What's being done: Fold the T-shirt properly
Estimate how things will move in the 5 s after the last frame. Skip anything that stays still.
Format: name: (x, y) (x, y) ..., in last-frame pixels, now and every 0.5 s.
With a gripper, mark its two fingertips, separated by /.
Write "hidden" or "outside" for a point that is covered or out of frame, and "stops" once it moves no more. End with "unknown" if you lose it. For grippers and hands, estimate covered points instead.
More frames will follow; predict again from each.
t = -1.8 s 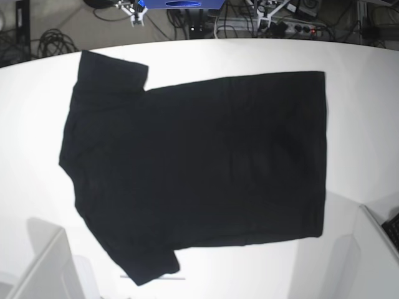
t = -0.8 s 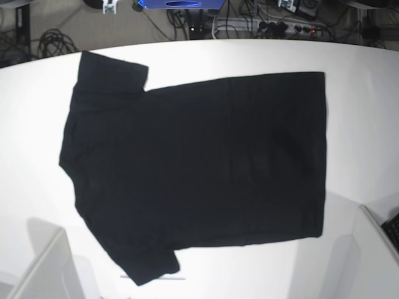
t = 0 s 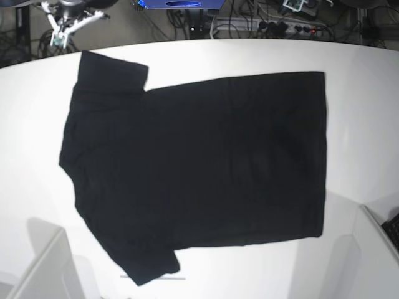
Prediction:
black T-shirt: (190, 163) (190, 163) (190, 163) (190, 163) (190, 163) (190, 163) (191, 164) (192, 159) (196, 148) (200, 142) (200, 146)
robot's left gripper: (282, 14)/(282, 14) (306, 45)/(300, 44) (344, 63)/(330, 63) (356, 72)/(342, 73) (350, 75)/(337, 77) (334, 74)/(322, 77) (328, 83)/(317, 87) (310, 87)/(309, 87) (324, 71)/(323, 71) (333, 71)/(332, 71) (333, 79)/(332, 79)
robot's right gripper: (70, 37)/(70, 37) (86, 78)/(75, 73) (71, 107)/(62, 96) (71, 93)/(63, 82) (90, 93)/(80, 86) (89, 88)/(88, 88) (90, 91)/(90, 91) (90, 91)/(90, 91) (89, 67)/(88, 66) (93, 74)/(92, 74) (95, 95)/(95, 95)

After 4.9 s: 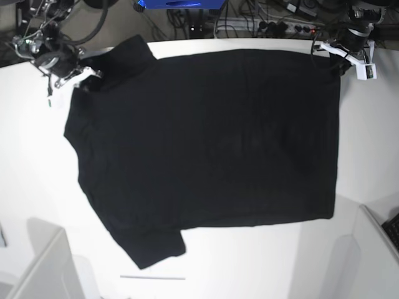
black T-shirt: (200, 144) (201, 152) (203, 162) (203, 169) (204, 171) (204, 172) stops
robot's left gripper: (333, 76)/(333, 76) (329, 93)/(328, 93) (344, 106)/(344, 106) (348, 113)/(347, 113) (351, 117)/(351, 117) (350, 124)/(349, 124) (347, 134)/(346, 134) (345, 132)/(344, 132) (345, 134)/(345, 134) (376, 137)/(361, 150) (368, 85)/(357, 98)
robot's right gripper: (95, 93)/(94, 93) (94, 116)/(94, 116) (92, 130)/(92, 130) (95, 145)/(95, 145) (108, 160)/(107, 160) (107, 167)/(107, 167) (106, 177)/(106, 177) (121, 184)/(121, 184) (120, 182)/(119, 181) (84, 185)/(76, 178) (81, 131)/(74, 116)

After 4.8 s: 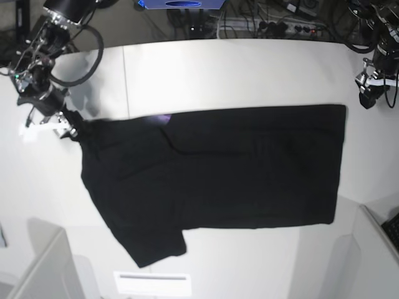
black T-shirt: (207, 173) (207, 173) (207, 173) (207, 173) (208, 171) (209, 160) (208, 145) (209, 131) (209, 121) (209, 119) (209, 118)
robot's left gripper: (379, 96)/(365, 109) (357, 94)/(346, 107) (354, 105)/(342, 118) (348, 109)/(335, 122) (339, 114)/(338, 114) (346, 104)/(345, 104) (353, 90)/(352, 90) (353, 72)/(352, 72) (353, 62)/(352, 63) (353, 60)/(352, 61) (364, 56)/(346, 64)
robot's right gripper: (76, 144)/(68, 131) (78, 127)/(72, 112) (82, 128)/(77, 113) (81, 141)/(78, 126) (85, 133)/(85, 132) (77, 122)/(76, 121) (75, 106)/(74, 105) (79, 84)/(78, 83) (76, 76)/(76, 75) (81, 71)/(80, 70) (81, 69)/(74, 58)

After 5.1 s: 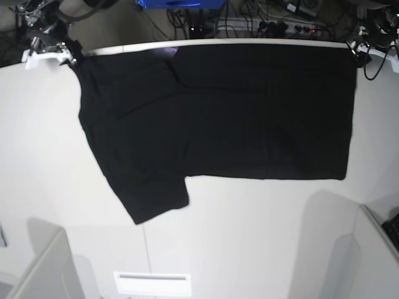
robot's left gripper: (376, 55)/(356, 66) (398, 67)/(381, 74) (375, 81)/(375, 81) (373, 81)/(373, 81) (374, 80)/(373, 80) (374, 81)/(374, 81) (374, 82)/(374, 82) outside/(384, 129) (378, 157)/(360, 161) (362, 170)/(346, 174) (355, 176)/(338, 180)
robot's right gripper: (73, 68)/(67, 57) (66, 103)/(58, 94) (105, 168)/(93, 163) (120, 195)/(106, 191) (112, 205)/(94, 199) (125, 203)/(112, 200) (119, 199)/(118, 199) stops

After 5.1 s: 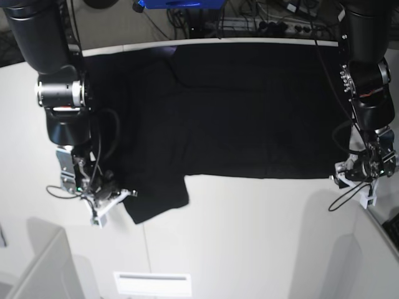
black T-shirt: (209, 118) (209, 118) (209, 118) (209, 118) (209, 118) (209, 117) (209, 114) (209, 108) (209, 100) (209, 92) (210, 86)
robot's left gripper: (353, 178)/(336, 183) (352, 177)/(336, 181) (344, 178)/(337, 179) (339, 182)/(339, 183) (340, 187)/(339, 187) (344, 178)/(343, 179) (338, 168)/(337, 168) (350, 158)/(349, 158) (357, 136)/(356, 136) (366, 114)/(365, 114) (366, 111)/(365, 111)
robot's right gripper: (120, 198)/(120, 198) (120, 198)/(120, 198) (120, 198)/(120, 198) (121, 199)/(121, 199) (119, 200)/(118, 200) (114, 201)/(114, 201) (107, 195)/(107, 195) (93, 177)/(93, 177) (96, 167)/(96, 167) (99, 153)/(98, 153) (85, 143)/(84, 143)

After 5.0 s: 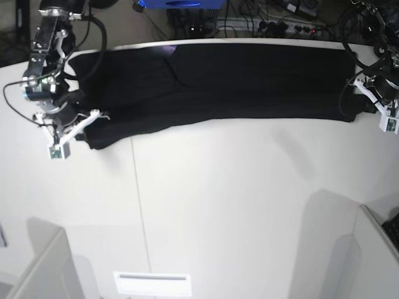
black T-shirt: (210, 86) (213, 84) (215, 83) (217, 81) (218, 80) (219, 78) (219, 78) (219, 78) (218, 86) (213, 118) (210, 122)
robot's left gripper: (366, 111)/(365, 111) (379, 120)/(377, 120) (374, 98)/(373, 98) (373, 89)/(372, 89) (371, 76)/(370, 76) (365, 69)/(364, 69) (370, 70)/(362, 68) (374, 74)/(374, 74) (341, 73)/(341, 73) (325, 126)/(325, 126) (347, 139)/(347, 139)
robot's right gripper: (85, 143)/(84, 143) (89, 159)/(89, 159) (98, 144)/(98, 144) (94, 119)/(93, 119) (100, 97)/(100, 97) (100, 83)/(100, 83) (105, 83)/(93, 78) (116, 90)/(111, 90) (114, 95)/(114, 95) (102, 127)/(102, 127) (100, 147)/(100, 147)

